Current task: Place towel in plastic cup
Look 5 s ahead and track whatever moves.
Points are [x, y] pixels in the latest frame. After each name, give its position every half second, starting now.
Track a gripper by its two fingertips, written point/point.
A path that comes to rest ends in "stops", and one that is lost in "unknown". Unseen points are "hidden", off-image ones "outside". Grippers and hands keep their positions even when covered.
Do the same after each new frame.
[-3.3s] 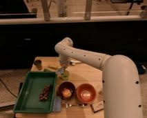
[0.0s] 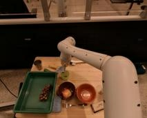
light blue towel: [60, 70] [60, 70] [60, 70] [60, 72] [60, 73] [61, 73] [63, 73] stops
robot's right gripper: [65, 68]/[64, 68] [65, 68]/[64, 68] [65, 68]/[64, 68] [64, 70]/[63, 70] [66, 71]/[62, 71] [72, 71]/[59, 70] [73, 71]/[58, 70] stops

